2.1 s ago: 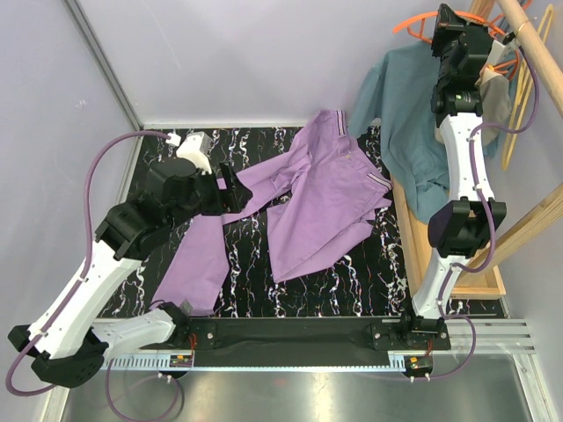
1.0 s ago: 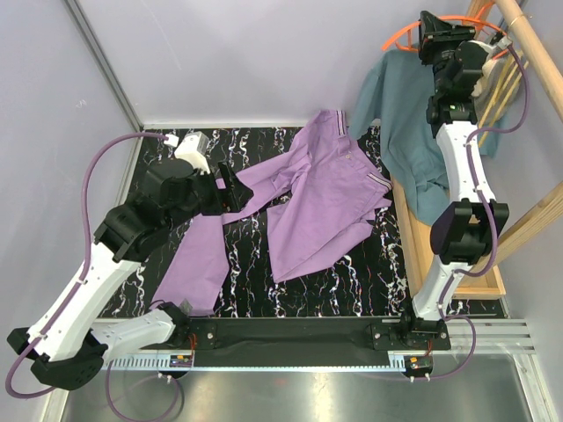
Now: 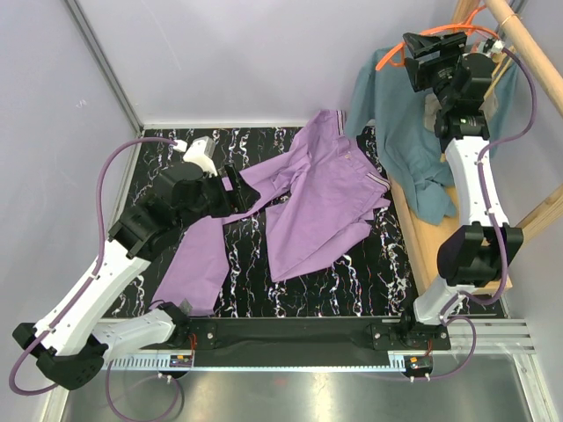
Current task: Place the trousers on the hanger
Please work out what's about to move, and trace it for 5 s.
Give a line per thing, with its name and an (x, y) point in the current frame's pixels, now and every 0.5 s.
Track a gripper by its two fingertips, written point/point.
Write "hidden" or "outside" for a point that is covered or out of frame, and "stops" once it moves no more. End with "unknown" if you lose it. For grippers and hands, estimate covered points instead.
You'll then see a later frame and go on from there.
orange hanger: (442, 44) (439, 48) (436, 48) (427, 36) (426, 38) (427, 39) (429, 37) (445, 31) stops
yellow hanger: (482, 92) (473, 89) (471, 88) (476, 82) (479, 73) (484, 62) (463, 86) (466, 84) (476, 88) stops
robot's left gripper: (235, 197)/(259, 194) (237, 196)/(261, 192) (235, 198)/(259, 194) (236, 198)/(259, 195) (243, 197)/(266, 194) (234, 211)/(259, 207) (208, 240)/(233, 233) (198, 244)/(223, 236) (197, 257)/(220, 248) (182, 268)/(202, 248) (170, 273)/(182, 253)
robot's right gripper: (404, 37)/(404, 59) (396, 53)/(399, 75) (401, 49)/(403, 70) (403, 51)/(402, 67) (362, 106)/(364, 111) (358, 159)/(360, 160) (368, 171)/(368, 171) (387, 163)/(387, 164) (353, 178)/(367, 183) (322, 173)/(338, 177) (314, 168)/(329, 173)

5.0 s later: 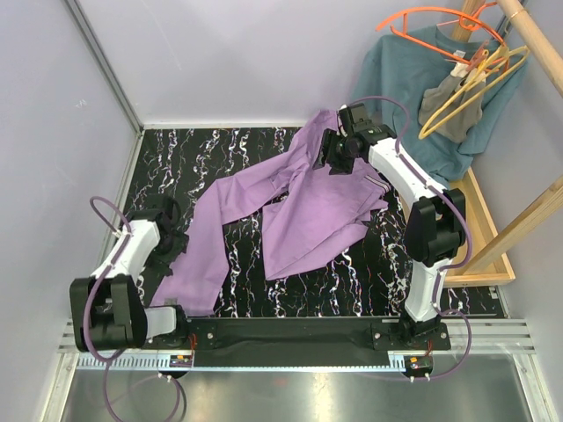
purple trousers: (281, 212) (281, 212) (278, 208) (272, 203) (270, 202) (276, 201) stops
robot's left gripper: (170, 273)/(182, 253) (177, 265)/(181, 257) (163, 251)/(163, 251) (130, 222)/(134, 216) (168, 221)/(179, 212) (180, 211)/(191, 204) (225, 209)/(237, 205) (222, 214)/(233, 209) (210, 235)/(221, 230) (204, 241)/(216, 235) (204, 239)/(216, 233)
robot's right gripper: (314, 168)/(329, 173) (314, 171)/(329, 176) (312, 169)/(327, 174) (308, 155)/(324, 161) (330, 184)/(344, 189) (366, 189)/(382, 192) (342, 208)/(366, 210) (325, 257)/(345, 254) (319, 264)/(341, 258) (322, 271)/(345, 265) (330, 263)/(333, 262)

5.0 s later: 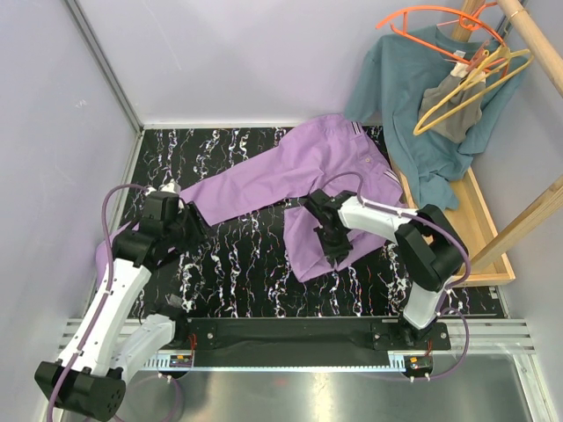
purple trousers: (277, 200) (267, 195) (268, 195) (268, 195) (268, 195) (266, 196) (263, 197) (262, 200) (262, 203) (261, 209) (260, 214)
yellow hanger: (474, 85) (474, 85) (499, 86) (475, 83) (473, 77) stops
robot's left gripper: (204, 240)/(216, 234) (204, 230)/(216, 224) (211, 235)/(225, 228) (229, 249)/(242, 238) (228, 243)/(239, 230) (233, 233)/(233, 233) (165, 169)/(165, 169) (125, 243)/(126, 243) (69, 243)/(71, 240) (73, 272)/(99, 236) (166, 259)/(190, 241)
robot's right gripper: (332, 265)/(335, 264) (292, 164)/(293, 166) (328, 209)/(342, 223) (329, 205)/(346, 216) (329, 207)/(346, 218) (329, 207)/(346, 218) (330, 203)/(349, 214) (322, 217)/(341, 225) (316, 215)/(336, 221) (329, 228)/(349, 233) (352, 217)/(374, 219)

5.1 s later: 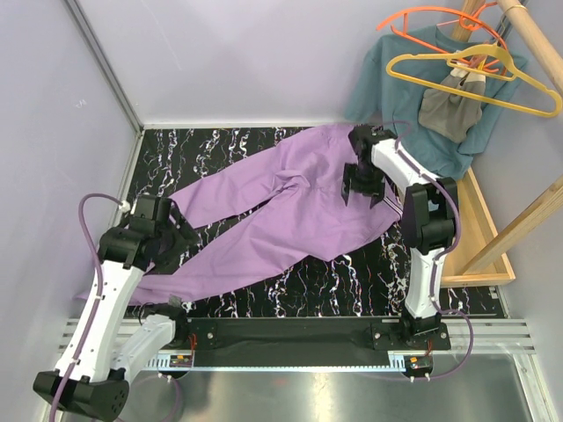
robot's left gripper: (177, 256)/(198, 240) (192, 250)/(211, 235) (170, 239)/(194, 226) (140, 221)/(168, 206) (157, 229)/(180, 215) (157, 236)/(180, 222) (156, 236)/(180, 223) (158, 237)/(182, 225) (159, 238)/(184, 226) stops
robot's right gripper: (348, 205)/(370, 208) (338, 194)/(359, 197) (361, 172)/(382, 175) (245, 191)/(265, 189) (196, 245)/(208, 245) (199, 277)/(211, 274) (196, 268)/(208, 264) (202, 266)/(214, 263) (208, 276)/(214, 275) (211, 279)/(215, 278) (213, 268)/(213, 268)

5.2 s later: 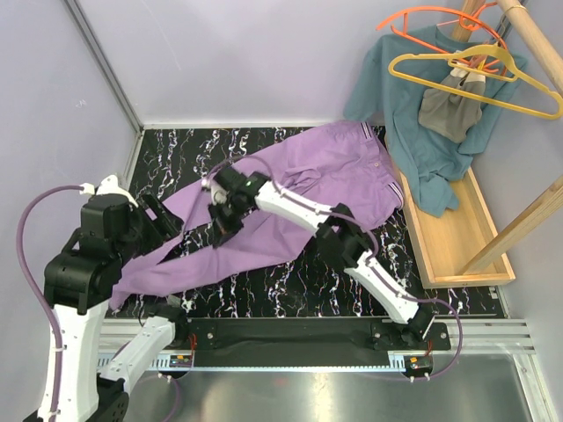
purple trousers: (262, 209) (263, 216) (264, 222) (264, 222) (264, 222) (263, 217) (261, 211) (258, 216) stops
robot's left gripper: (157, 233)/(181, 219) (137, 228)/(163, 212) (167, 250)/(190, 233) (172, 280)/(183, 265) (172, 295)/(182, 282) (166, 267)/(166, 267) (127, 282)/(128, 250) (135, 261)/(148, 236) (137, 284)/(147, 266) (142, 284)/(146, 278) (136, 278)/(136, 278)
robot's right gripper: (215, 247)/(215, 247) (217, 316)/(219, 315) (245, 257)/(258, 257) (280, 227)/(295, 229) (300, 218)/(314, 221) (299, 211)/(312, 215) (296, 222)/(313, 229) (294, 217)/(313, 225) stops

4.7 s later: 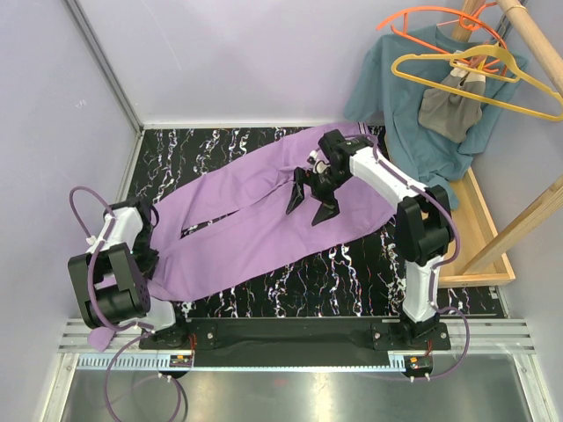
robot's left gripper: (143, 286)/(147, 281) (103, 241)/(103, 241) (130, 288)/(129, 278) (106, 266)/(112, 240) (136, 227)/(145, 211) (161, 204)/(174, 190) (159, 203)/(173, 188) (162, 256)/(172, 242) (172, 264)/(179, 250) (177, 260)/(182, 249) (178, 256)/(178, 256)
robot's right gripper: (288, 213)/(311, 224) (295, 223)/(321, 231) (298, 226)/(324, 234) (291, 218)/(315, 227) (274, 228)/(281, 229) (336, 198)/(344, 200) (250, 200)/(273, 201) (249, 218)/(272, 222) (281, 215)/(304, 219) (293, 214)/(315, 221) (294, 214)/(316, 221)

